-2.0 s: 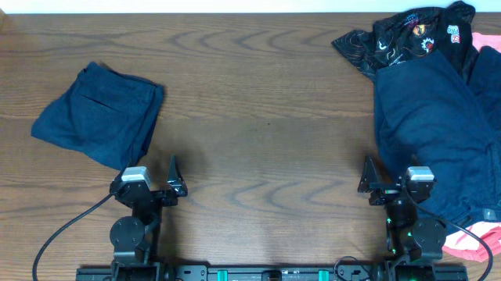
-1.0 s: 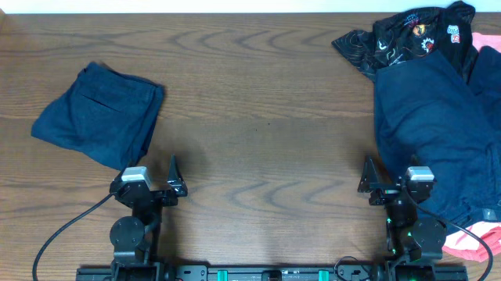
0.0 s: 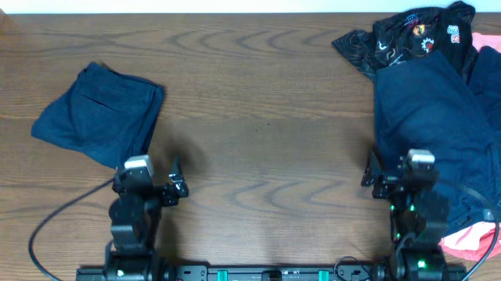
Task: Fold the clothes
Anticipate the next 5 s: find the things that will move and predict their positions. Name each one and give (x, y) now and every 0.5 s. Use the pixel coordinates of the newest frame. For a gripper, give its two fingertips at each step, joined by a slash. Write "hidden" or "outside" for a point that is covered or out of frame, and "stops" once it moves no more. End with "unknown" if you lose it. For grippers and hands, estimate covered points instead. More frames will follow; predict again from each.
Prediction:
navy blue shorts: (445, 137) (445, 137) (445, 137) (439, 136) (394, 128) (358, 124) (344, 125) (338, 125) (297, 120) (245, 116) (244, 116)
robot's left gripper: (138, 164)/(177, 160) (140, 156)/(179, 150) (142, 159)/(180, 153) (142, 158)/(180, 152) (142, 156)/(180, 150) (148, 149)/(185, 144) (199, 165)/(228, 155) (261, 182)/(281, 176) (218, 162)/(219, 162) (133, 135)/(163, 113) (205, 186)/(236, 169)
robot's right gripper: (371, 151)/(413, 154) (374, 135)/(416, 140) (386, 147)/(394, 147) (387, 136)/(387, 136) (324, 91)/(324, 91) (256, 106)/(288, 99) (352, 125)/(392, 134) (374, 133)/(413, 146) (374, 136)/(413, 150) (359, 135)/(398, 145) (352, 131)/(389, 139)

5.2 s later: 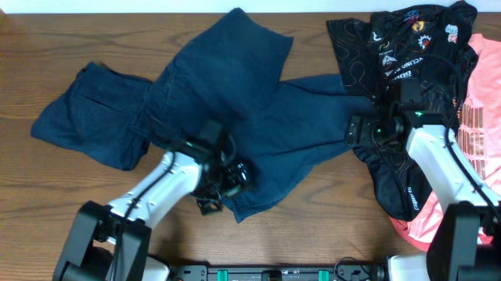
navy blue shorts: (243, 116) (243, 116) (238, 116) (235, 117) (240, 123) (247, 129) (253, 136) (261, 130) (245, 132) (238, 131) (237, 129)
robot's left gripper: (225, 209)/(256, 192) (239, 210)/(240, 209) (179, 215)/(201, 194) (203, 222)/(224, 199) (208, 205)/(211, 202) (206, 212)/(206, 212) (210, 202)/(211, 201) (189, 169)/(190, 169) (161, 143)/(161, 142) (137, 171)/(154, 143) (146, 189)/(168, 159)
robot's right gripper: (348, 135)/(383, 143) (348, 137)/(370, 144) (330, 156)/(360, 169) (320, 151)/(344, 165) (333, 152)/(342, 158) (346, 158)/(346, 158) (385, 132)/(385, 132) (351, 74)/(351, 74) (297, 61)/(297, 61) (275, 80)/(306, 77) (284, 107)/(315, 106)

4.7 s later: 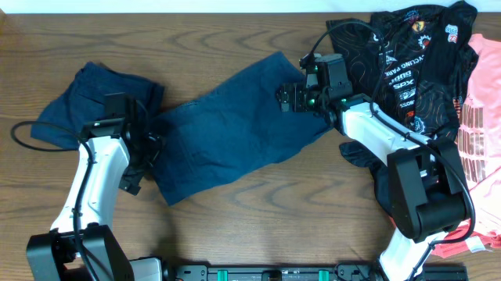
navy blue shorts: (237, 129) (237, 129) (237, 129) (238, 130) (231, 134) (221, 140) (223, 145) (250, 140) (272, 138) (279, 141) (279, 141)
robot's left gripper: (137, 184)/(157, 151) (154, 187)/(175, 159) (171, 175)/(172, 174) (158, 192)/(179, 171) (174, 183)/(175, 183) (162, 141)/(163, 140) (183, 136)/(184, 135) (205, 125)/(206, 125) (275, 120)/(277, 120) (263, 106)/(281, 101) (233, 98)/(251, 93)
robot's right gripper: (278, 94)/(308, 93) (289, 103)/(322, 102) (282, 103)/(314, 97) (278, 108)/(310, 101) (286, 110)/(289, 110) (228, 155)/(228, 154) (214, 166)/(224, 160) (289, 145)/(299, 143) (288, 146)/(300, 143) (328, 128)/(351, 129) (287, 134)/(306, 130)

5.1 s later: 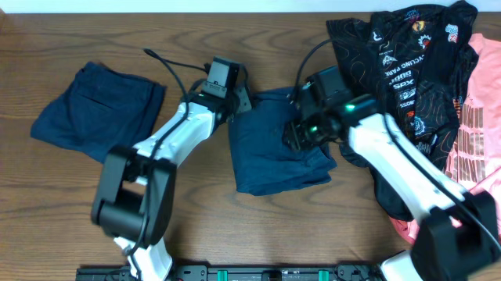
navy blue shorts: (279, 141) (285, 154) (290, 154) (291, 155) (299, 160) (303, 162) (304, 163) (307, 166) (277, 148) (164, 82) (141, 89)
robot's left gripper: (233, 104)/(251, 98) (222, 159)/(239, 154) (221, 140)/(254, 133) (239, 131)/(268, 128) (262, 142)/(283, 142) (264, 144)/(284, 144) (264, 145)/(286, 141) (274, 159)/(287, 159) (249, 142)/(249, 142) (112, 85)/(113, 85) (60, 117)/(64, 113)
robot's right gripper: (284, 141)/(302, 137) (296, 162)/(316, 159) (307, 139)/(335, 132) (311, 118)/(345, 112) (312, 122)/(346, 115) (313, 123)/(347, 116) (313, 124)/(347, 117) (314, 125)/(348, 118) stops

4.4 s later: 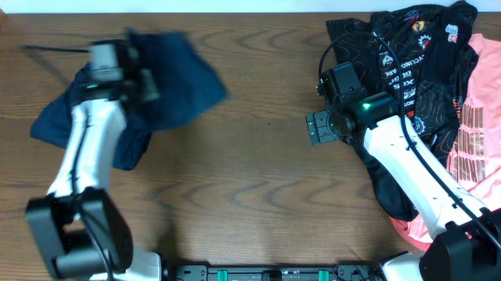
navy blue shorts: (168, 80) (146, 88) (124, 95) (103, 101) (91, 101) (79, 101) (73, 101) stops
folded navy garment with pocket: (102, 116) (98, 118) (95, 120) (91, 122) (81, 121) (72, 120) (68, 119) stops
robot's left gripper: (139, 86)/(140, 86) (65, 112)/(66, 111) (70, 151)/(93, 121) (139, 131)/(141, 129) (130, 129)/(133, 127) (106, 130)/(117, 120) (169, 131)/(199, 124) (170, 181)/(206, 176) (176, 168)/(215, 171) (163, 164)/(205, 170) (163, 166)/(205, 171)
robot's right gripper: (315, 129)/(349, 122) (315, 128)/(349, 121) (318, 127)/(353, 121) (319, 128)/(353, 122) (318, 131)/(353, 125) (318, 130)/(352, 125) (332, 117)/(370, 120) (379, 150)/(417, 167) (379, 151)/(418, 164) (387, 163)/(430, 174) (378, 182)/(420, 193)

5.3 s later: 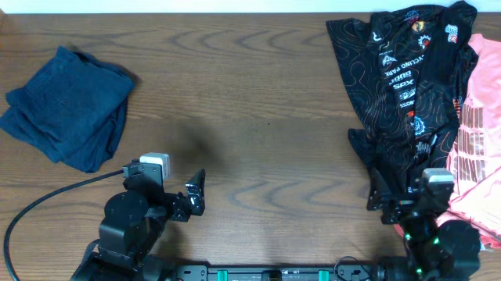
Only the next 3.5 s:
robot's left gripper: (163, 166)/(205, 171) (163, 166)/(205, 171) (163, 166)/(205, 171) (163, 166)/(205, 171) (142, 180)/(181, 176) (143, 158)/(184, 160) stops
robot's right gripper: (373, 168)/(418, 167) (357, 159)/(401, 151) stops

